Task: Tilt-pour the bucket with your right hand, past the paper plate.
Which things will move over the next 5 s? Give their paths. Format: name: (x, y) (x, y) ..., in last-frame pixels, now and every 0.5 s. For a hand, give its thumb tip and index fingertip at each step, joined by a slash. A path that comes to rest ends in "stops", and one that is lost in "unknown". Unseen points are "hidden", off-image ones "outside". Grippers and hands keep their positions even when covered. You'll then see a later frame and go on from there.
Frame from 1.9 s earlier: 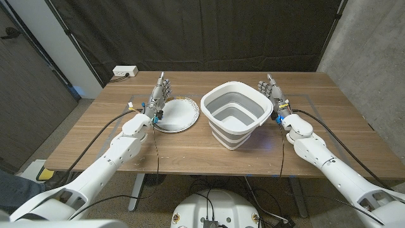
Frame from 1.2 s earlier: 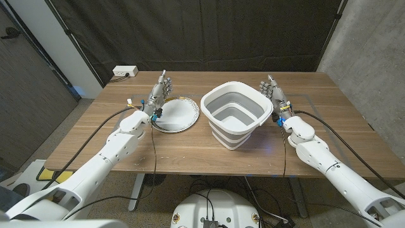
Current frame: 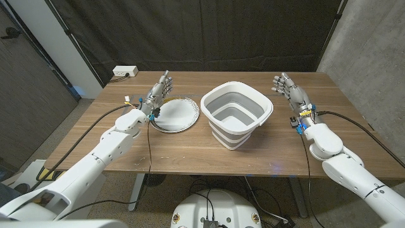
left robot hand: (168, 71)/(171, 78) (168, 70)/(171, 77) (172, 68)/(175, 76) (176, 67)/(178, 74) (175, 67)/(177, 75) (174, 67)/(177, 75) (175, 68)/(177, 76) (176, 69)/(178, 77) (177, 70)/(179, 78) stops
right robot hand: (283, 73)/(275, 77) (277, 89)/(280, 76) (283, 91)/(285, 77) (289, 92)/(290, 79) (275, 103)/(278, 82) (264, 113)/(261, 89) (264, 119)/(258, 96) (264, 124)/(255, 102) (264, 129)/(252, 109) (262, 133)/(251, 116) (260, 132)/(249, 121)

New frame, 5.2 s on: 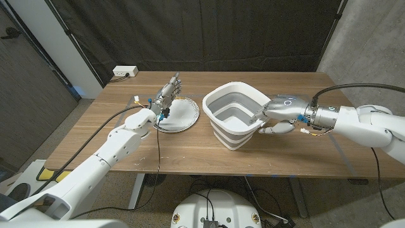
white and grey collapsible bucket: (237, 113) (240, 112) (245, 108) (242, 106) (238, 104) (232, 101) (227, 94) (221, 87) (219, 82) (218, 78) (216, 73)
left robot hand: (178, 72)/(180, 80) (178, 73)/(180, 81) (176, 72)/(178, 80) (174, 71)/(177, 79) (168, 68)/(171, 75) (163, 68)/(166, 74) (160, 69)/(164, 74) stops
right robot hand: (259, 131)/(249, 123) (259, 126)/(250, 120) (258, 125)/(251, 117) (255, 122)/(247, 113) (249, 115)/(244, 106) (242, 110)/(237, 101) (236, 104)/(229, 96) (230, 98)/(221, 90) (227, 95)/(218, 87) (224, 91)/(215, 84) (221, 88)/(211, 82)

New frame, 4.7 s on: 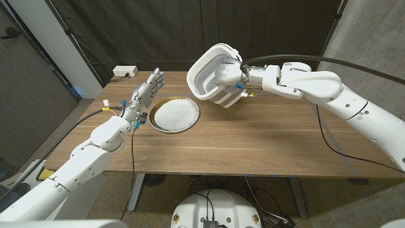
white and grey collapsible bucket: (217, 75) (216, 72) (216, 68) (212, 67) (207, 66) (199, 63) (193, 60) (189, 56) (186, 52) stops
right robot hand: (223, 90)/(213, 83) (220, 87)/(209, 81) (219, 84)/(208, 78) (215, 82)/(205, 77) (209, 81)/(199, 76) (203, 81)/(192, 76) (199, 81)/(188, 74) (197, 79)/(186, 70) (197, 76)/(186, 67) (197, 75)/(186, 66) (199, 75)/(189, 65)

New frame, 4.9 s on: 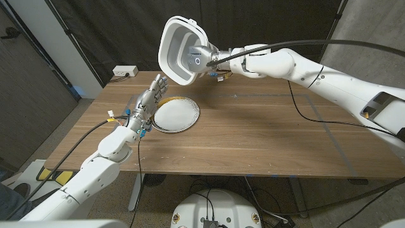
white and grey collapsible bucket: (187, 51) (194, 50) (203, 49) (218, 47) (231, 53) (239, 65) (244, 73) (248, 81) (250, 87) (249, 89) (248, 92)
left robot hand: (159, 74)/(166, 77) (161, 72)/(167, 76) (162, 71)/(168, 75) (163, 69)/(167, 74) (163, 68)/(168, 74) (166, 68)/(171, 75) (170, 68)/(175, 74) (174, 67)/(179, 74) (177, 67)/(182, 74) stops
right robot hand: (198, 75)/(187, 66) (204, 72)/(194, 63) (212, 67)/(202, 59) (225, 62)/(216, 51) (235, 63)/(230, 52) (241, 71)/(238, 60) (245, 79)/(243, 68) (248, 87)/(247, 77) (250, 93)/(249, 83) (250, 97)/(249, 87) (249, 101)/(248, 91)

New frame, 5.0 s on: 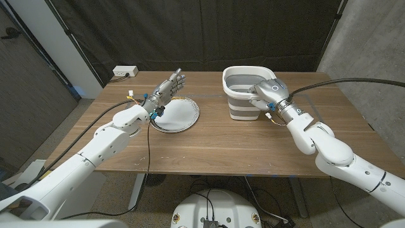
left robot hand: (180, 68)/(184, 75) (180, 69)/(184, 76) (181, 69)/(185, 76) (181, 70)/(185, 77) (182, 70)/(186, 77) (179, 70)/(184, 77) (176, 71)/(181, 78) (173, 74)/(179, 81) stops
right robot hand: (249, 101)/(248, 91) (247, 103)/(246, 88) (244, 105)/(245, 85) (242, 106)/(243, 83) (240, 103)/(243, 79) (244, 89)/(250, 68) (252, 74)/(260, 61) (264, 68)/(269, 65) (276, 65)/(273, 72) stops

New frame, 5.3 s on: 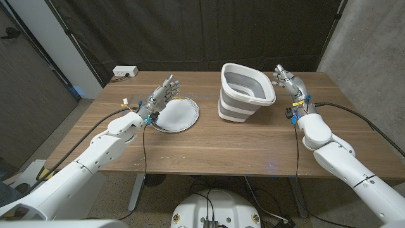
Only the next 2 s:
white and grey collapsible bucket: (245, 92) (227, 94) stops
right robot hand: (278, 65)/(275, 69) (282, 62)/(277, 66) (283, 68)/(277, 73) (281, 72)/(273, 78) (278, 75)/(269, 83)

